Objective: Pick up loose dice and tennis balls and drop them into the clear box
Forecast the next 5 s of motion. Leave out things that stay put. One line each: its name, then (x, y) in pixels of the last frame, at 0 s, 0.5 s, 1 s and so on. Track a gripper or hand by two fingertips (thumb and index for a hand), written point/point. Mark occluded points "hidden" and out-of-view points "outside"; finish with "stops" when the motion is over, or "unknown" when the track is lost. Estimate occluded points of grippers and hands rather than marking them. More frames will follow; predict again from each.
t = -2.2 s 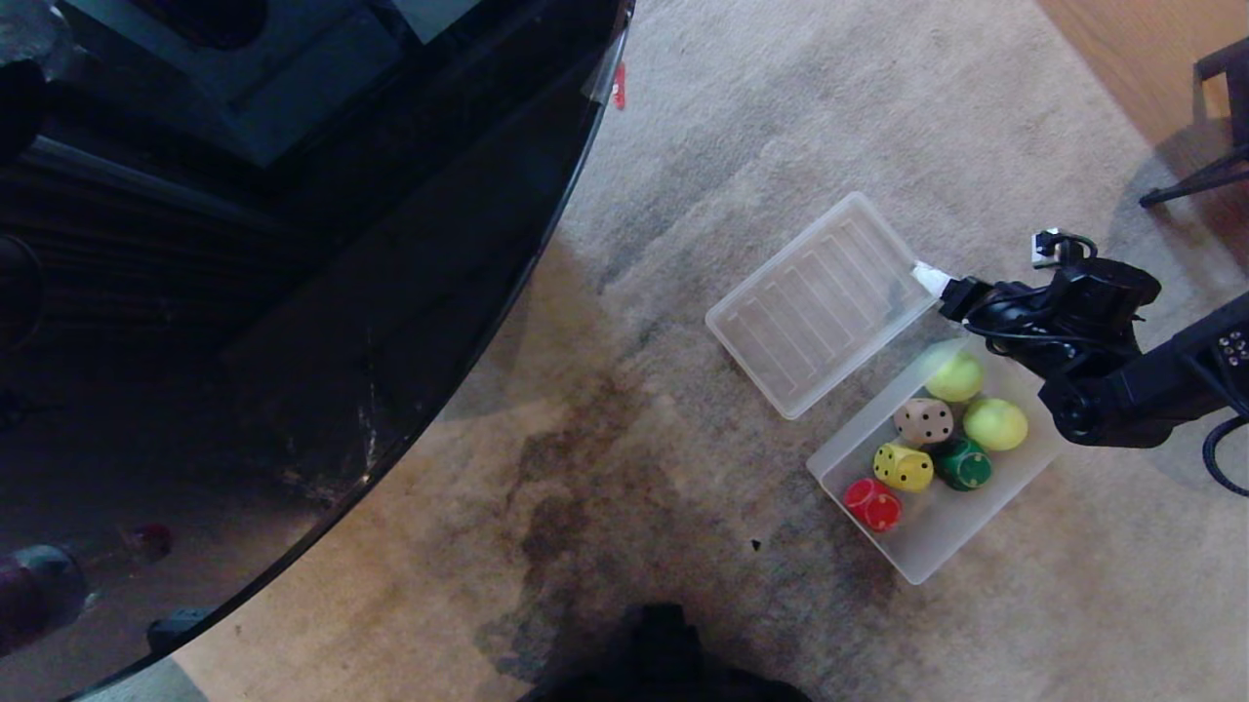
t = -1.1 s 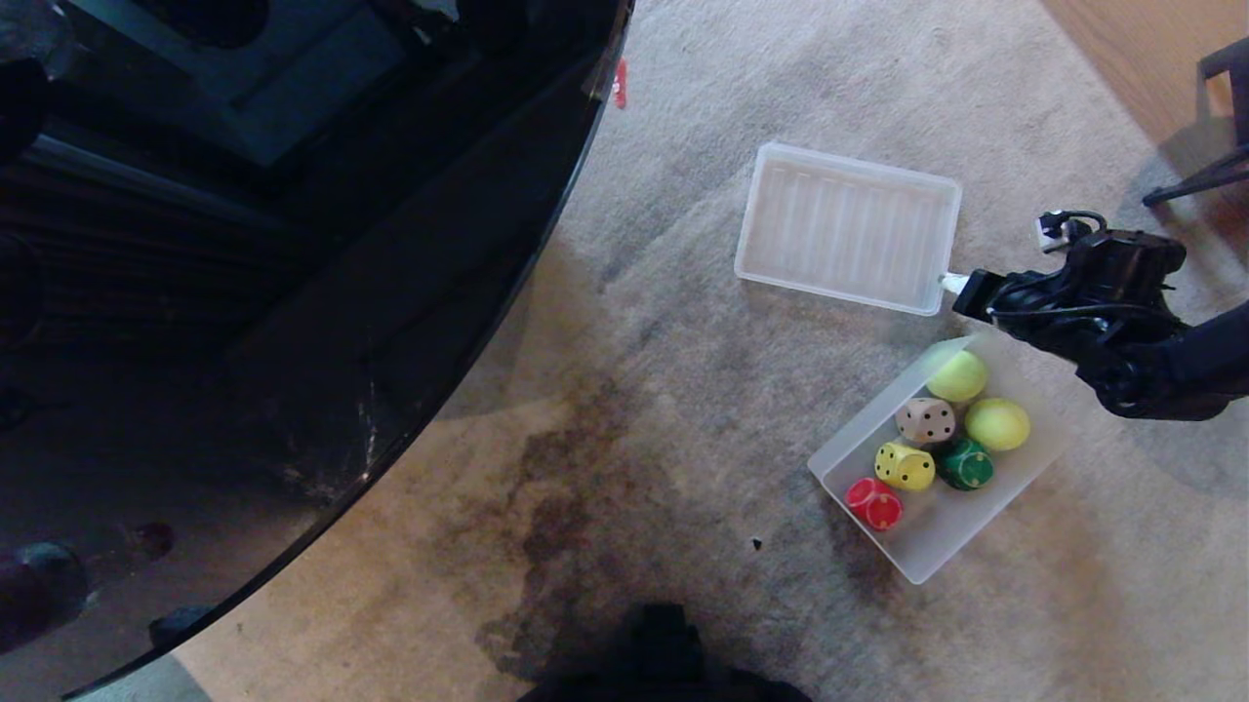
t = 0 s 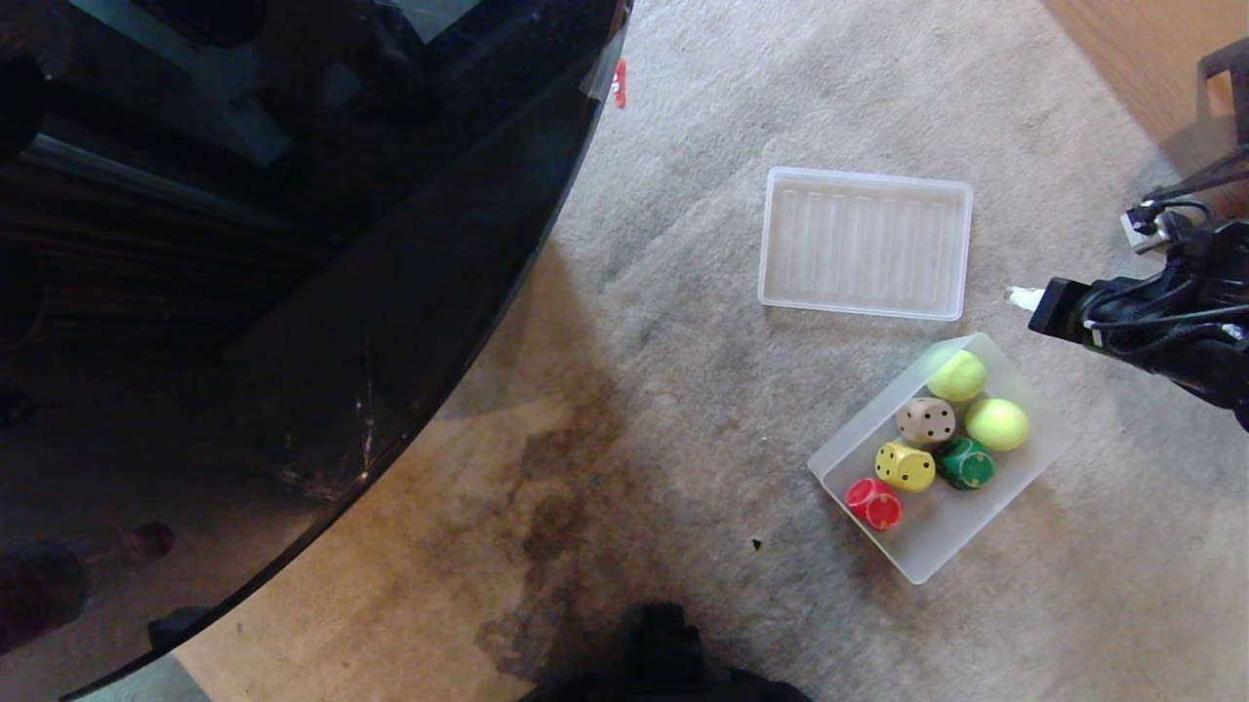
clear plastic lid: (866, 242) (866, 242) (866, 242) (868, 241) (869, 240) (879, 235) (897, 253) (911, 299) (919, 421) (943, 456) (948, 455)
robot's right gripper: (1016, 292)/(1018, 292) (1011, 279)/(1038, 285) (982, 275)/(1032, 289) (955, 279)/(1010, 295) (953, 285)/(984, 292) (973, 283)/(975, 284) (1019, 271)/(1021, 271) (1030, 333)/(1031, 333) (1039, 412)/(1040, 412) (1065, 443)/(1066, 442) (1068, 427)/(1069, 426)

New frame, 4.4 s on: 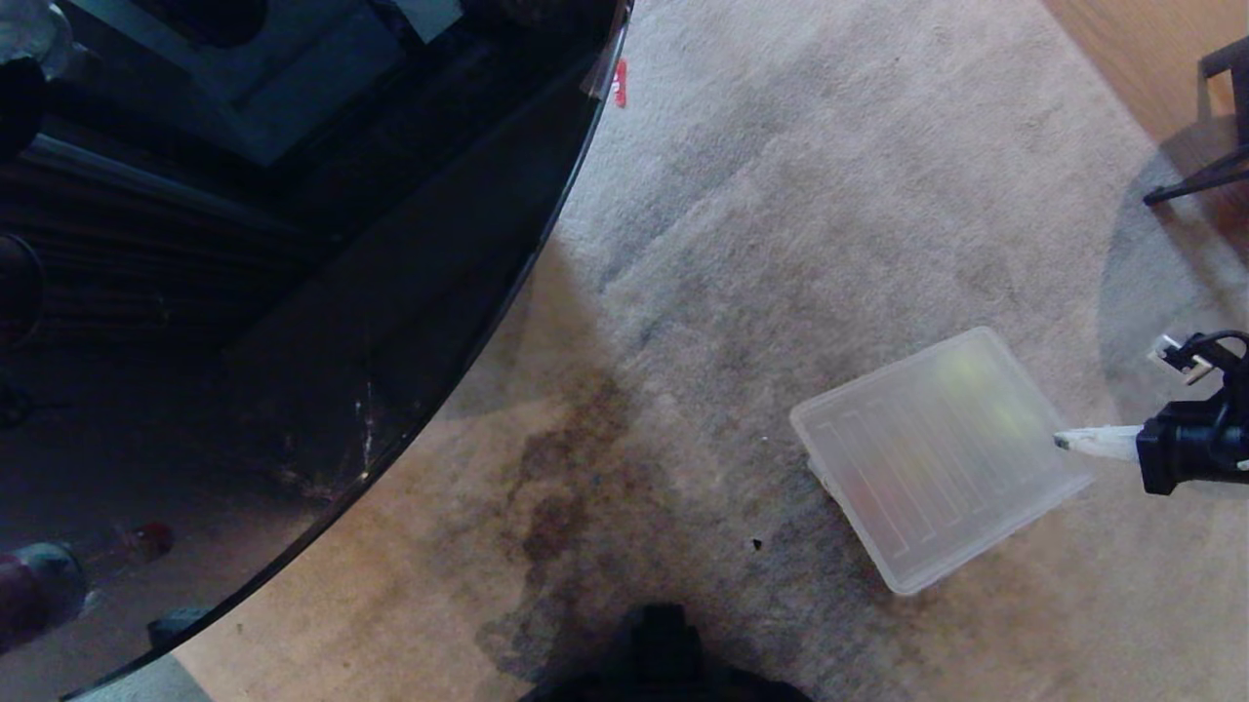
robot's right gripper: (1062, 440)/(1063, 439) (1068, 429)/(1069, 428) (1063, 420)/(1064, 419) (1055, 427)/(1070, 411) (1061, 437)/(1090, 410) (1065, 454)/(1079, 452) (1080, 412)/(1081, 412) (1056, 412)/(1057, 413) (1057, 415)/(1058, 415) (1063, 394)/(1065, 395) (1031, 401)/(1033, 402)

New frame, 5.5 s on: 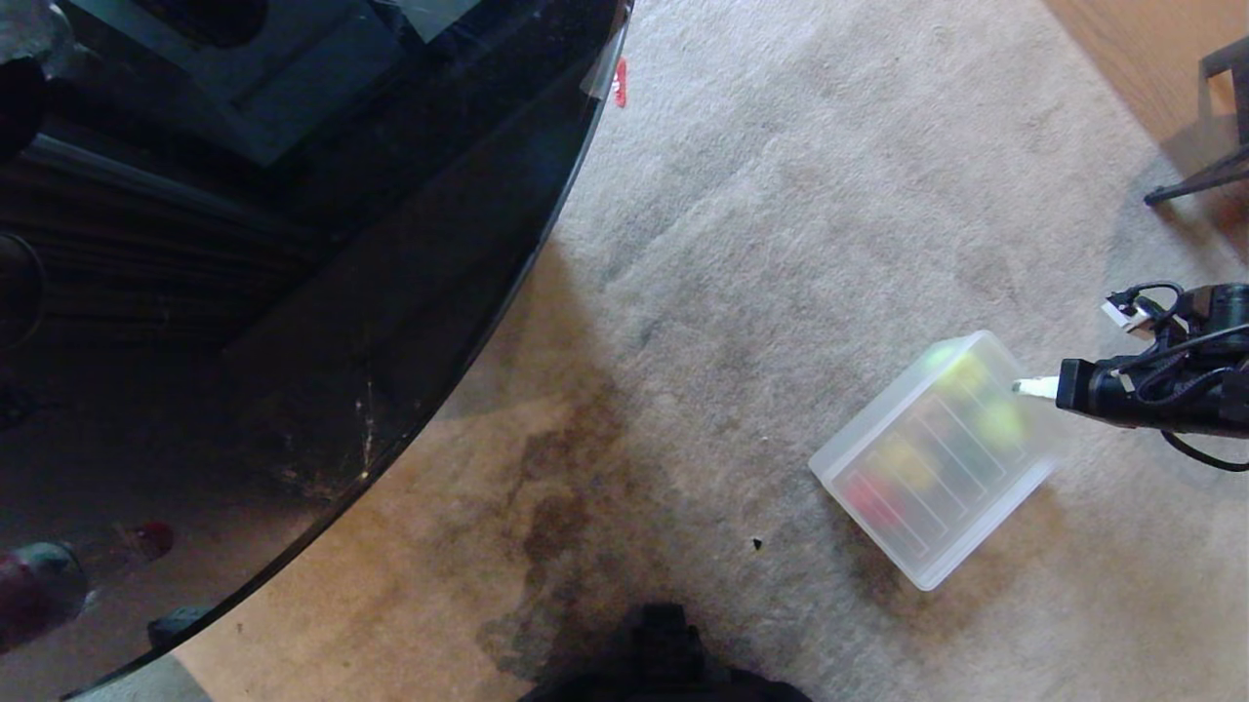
clear plastic lid: (948, 458) (948, 457) (948, 456) (948, 456) (948, 456) (948, 456) (948, 456) (948, 456) (948, 456) (937, 465) (921, 480)
robot's right gripper: (1025, 386)/(1027, 386) (1033, 381)/(1034, 382) (1060, 411)/(1062, 411) (1144, 571)/(1146, 571) outside outside stops

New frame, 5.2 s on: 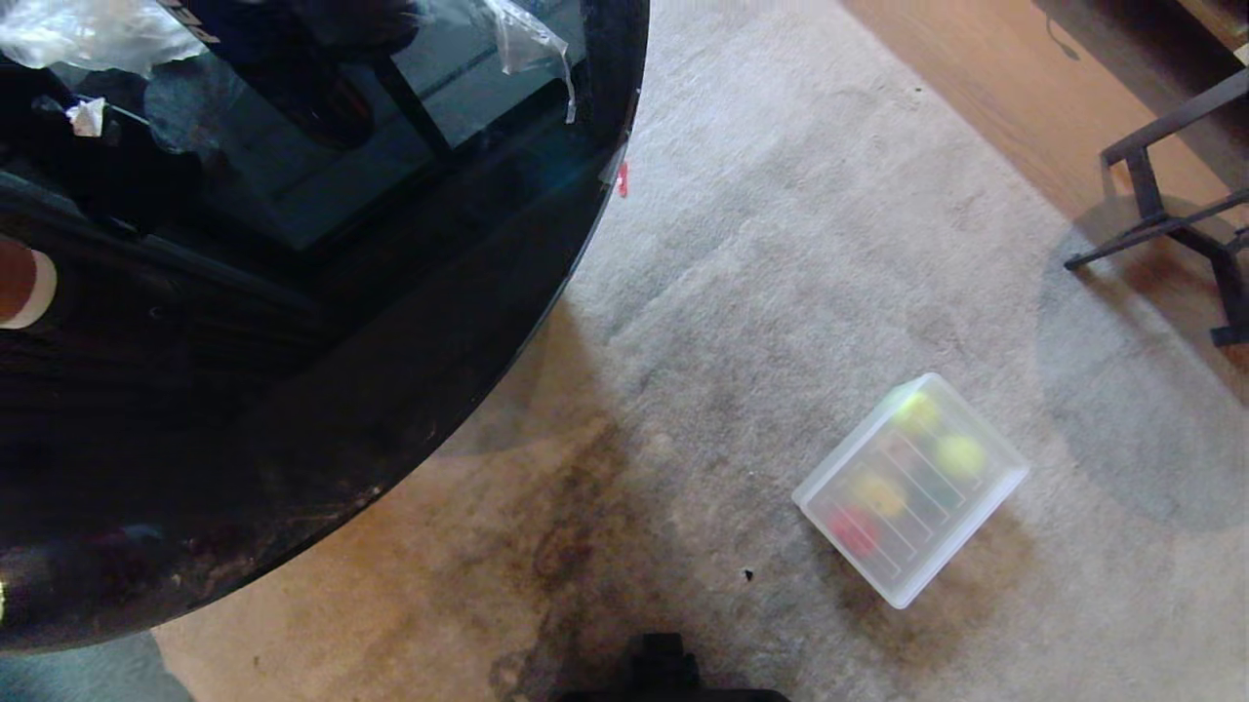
clear plastic lid: (913, 487) (897, 508) (885, 529) (876, 551) (869, 574) (863, 599) (859, 625) (856, 649) (852, 673) (858, 688) (871, 697)

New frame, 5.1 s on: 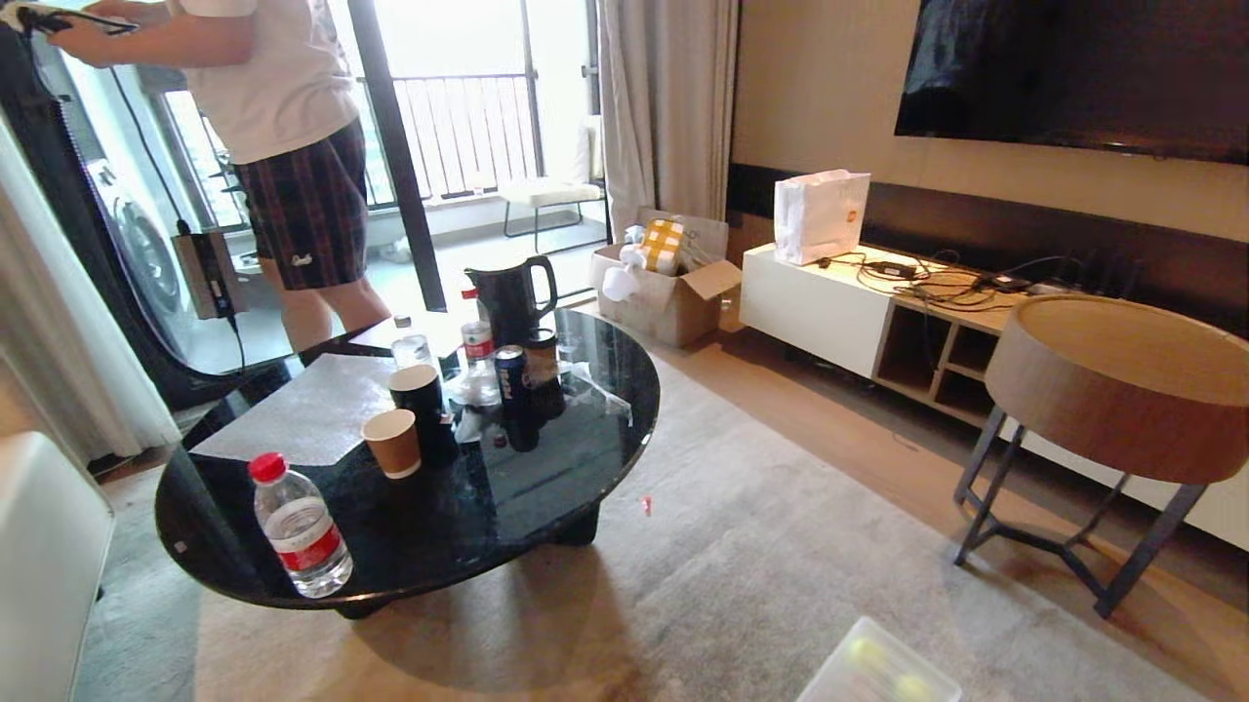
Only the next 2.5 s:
hand on the left: (62, 23)/(49, 39) (271, 27)/(258, 41) (362, 97)/(351, 107) (445, 173)/(435, 179) outside outside
hand on the right: (96, 4)/(82, 12) (308, 62)/(302, 76) outside outside outside (568, 335)/(576, 345)

